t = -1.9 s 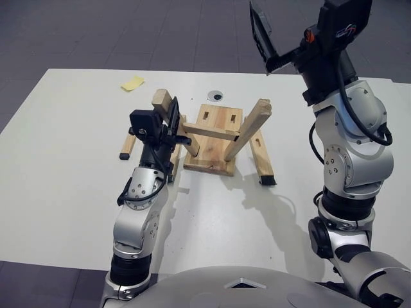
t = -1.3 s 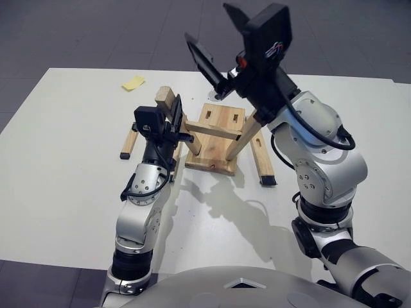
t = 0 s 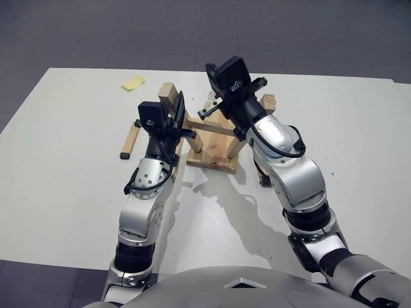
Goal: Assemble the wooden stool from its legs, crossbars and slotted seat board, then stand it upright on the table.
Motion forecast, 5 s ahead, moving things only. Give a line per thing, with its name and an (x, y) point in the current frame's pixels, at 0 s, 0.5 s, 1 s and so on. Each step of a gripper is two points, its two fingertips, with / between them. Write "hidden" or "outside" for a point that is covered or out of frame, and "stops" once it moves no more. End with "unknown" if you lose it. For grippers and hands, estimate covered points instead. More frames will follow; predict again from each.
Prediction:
partly assembled wooden stool: (217, 129) (219, 127) (219, 126) (220, 126) (221, 126) (222, 126) (235, 133) (237, 135) stops
slotted wooden leg with black tip: (260, 151) (261, 151) (261, 151) (262, 152) (263, 152) (263, 152) (268, 153) (270, 153) stops
left gripper: (168, 97)/(182, 91) (170, 94)/(184, 88) (170, 93)/(184, 87) (173, 93)/(187, 87) (174, 92)/(188, 87) (175, 90)/(189, 85) (193, 90)/(209, 88) (167, 66)/(184, 65) (129, 36)/(147, 36) (91, 6)/(110, 6) (93, 29)/(114, 6)
right gripper: (207, 66)/(214, 64) (213, 63)/(219, 61) (205, 95)/(210, 92) (205, 108)/(210, 105) (209, 66)/(215, 63) (207, 83)/(212, 80) outside outside outside (276, 141)/(293, 105) (273, 139)/(291, 109)

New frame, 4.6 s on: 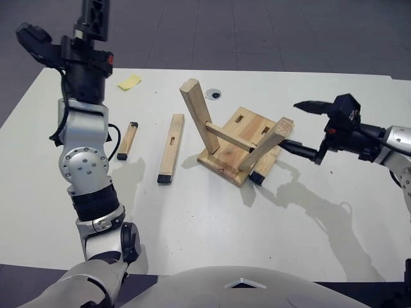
partly assembled wooden stool: (235, 137) (235, 137) (235, 137) (234, 138) (230, 138) (227, 140) (227, 140) (228, 141) (232, 140) (231, 139) (244, 129)
left gripper: (83, 0)/(103, 0) (95, 37)/(116, 7) (114, 40)/(142, 17) (128, 44)/(159, 26) (133, 48)/(165, 31) (144, 57)/(175, 42) (103, 12)/(138, 0) (171, 30)/(216, 29) (137, 14)/(175, 5) (90, 27)/(122, 1) (91, 33)/(122, 4)
right gripper: (276, 141)/(293, 105) (272, 139)/(291, 110) (273, 137)/(292, 114) (270, 135)/(289, 114) (262, 128)/(281, 107) (254, 112)/(276, 96) (295, 64)/(334, 64) (301, 67)/(339, 67) (318, 26)/(349, 37) (271, 105)/(300, 84) (271, 71)/(302, 39)

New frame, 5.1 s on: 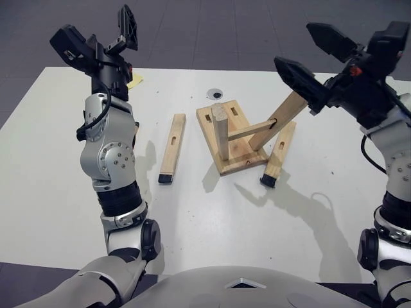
partly assembled wooden stool: (247, 127) (247, 127) (246, 127) (245, 125) (244, 123) (243, 121) (247, 120) (252, 119) (255, 119) (255, 122) (256, 125)
left gripper: (94, 34)/(125, 4) (103, 34)/(136, 5) (110, 37)/(142, 8) (114, 40)/(145, 12) (118, 42)/(148, 14) (121, 44)/(151, 16) (122, 48)/(152, 20) (124, 52)/(153, 25) (125, 55)/(154, 29) (125, 57)/(154, 33) (125, 59)/(155, 36)
right gripper: (275, 58)/(306, 24) (226, 116)/(248, 88) (208, 136)/(226, 115) (206, 134)/(222, 109) (200, 135)/(213, 99) (195, 136)/(204, 88) (193, 146)/(204, 106) (191, 156)/(205, 125) (197, 164)/(213, 145) (215, 169)/(234, 169) (232, 174)/(255, 192)

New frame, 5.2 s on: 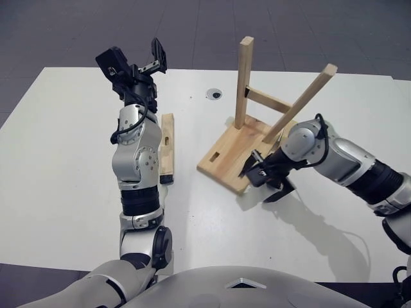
partly assembled wooden stool: (256, 126) (258, 123) (260, 119) (258, 116) (248, 112) (243, 110) stops
short wooden crossbar with black ends: hidden hidden hidden hidden hidden (127, 140) (126, 140) (125, 139) (108, 68) (200, 18) (233, 37)
left gripper: (125, 60)/(155, 38) (115, 64)/(145, 44) (104, 68)/(135, 51) (101, 83)/(132, 70) (107, 116)/(138, 108) (111, 136)/(140, 132) (113, 138)/(135, 135) (115, 140)/(129, 138) (101, 73)/(115, 70) (191, 15)/(208, 22) (223, 38)/(237, 50)
right gripper: (239, 176)/(263, 201) (285, 137)/(317, 154) (332, 98)/(371, 107) (362, 76)/(405, 80) (366, 79)/(409, 84) (368, 80)/(410, 85) (364, 78)/(407, 84) (361, 75)/(404, 82) (351, 55)/(387, 65) (251, 0)/(283, 1) (225, 3)/(247, 5)

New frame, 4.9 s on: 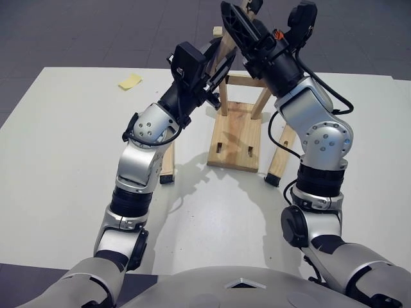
slotted wooden leg with black tip: (282, 152) (282, 152) (282, 152) (282, 152) (282, 152) (282, 152) (280, 150) (281, 150) (284, 151) (289, 152) (293, 153)
short wooden crossbar with black ends: (232, 35) (233, 42) (232, 46) (270, 69) (293, 103) (315, 137) (315, 133) (312, 134) (312, 134) (313, 132) (314, 131)
left gripper: (222, 37)/(236, 49) (225, 42)/(238, 53) (223, 47)/(238, 57) (209, 73)/(231, 90) (172, 64)/(200, 64) (136, 55)/(170, 38) (141, 53)/(176, 37) (145, 54)/(179, 39) (145, 52)/(180, 36) (144, 49)/(181, 33) (143, 46)/(181, 30)
right gripper: (223, 2)/(247, 5) (232, 6)/(248, 6) (236, 11)/(250, 10) (277, 38)/(290, 34) (305, 80)/(317, 79) (333, 121)/(344, 123) (333, 118)/(344, 121) (329, 120)/(339, 123) (327, 118)/(338, 120) (326, 115)/(336, 115) (325, 111)/(335, 110)

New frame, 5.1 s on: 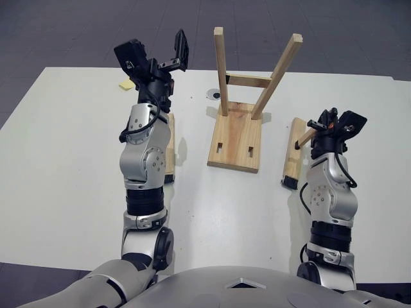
slotted wooden leg with black tip: (294, 153) (297, 155) (300, 156) stops
short wooden crossbar with black ends: (315, 130) (313, 135) (317, 135) (320, 135) (318, 135) (316, 135) (317, 135) stops
left gripper: (143, 45)/(181, 29) (143, 48)/(181, 32) (142, 48)/(180, 32) (139, 47)/(177, 30) (137, 46)/(175, 28) (141, 46)/(178, 29) (144, 47)/(181, 33) (146, 50)/(182, 38) (148, 53)/(184, 43) (146, 56)/(182, 46) (145, 60)/(180, 49)
right gripper: (325, 110)/(335, 109) (320, 116)/(330, 116) (308, 130)/(323, 133) (302, 134)/(329, 138) (316, 97)/(356, 104) (336, 52)/(383, 62) (338, 47)/(386, 56) (331, 62)/(377, 69) (324, 76)/(367, 81) (316, 89)/(361, 93) (309, 102)/(354, 105)

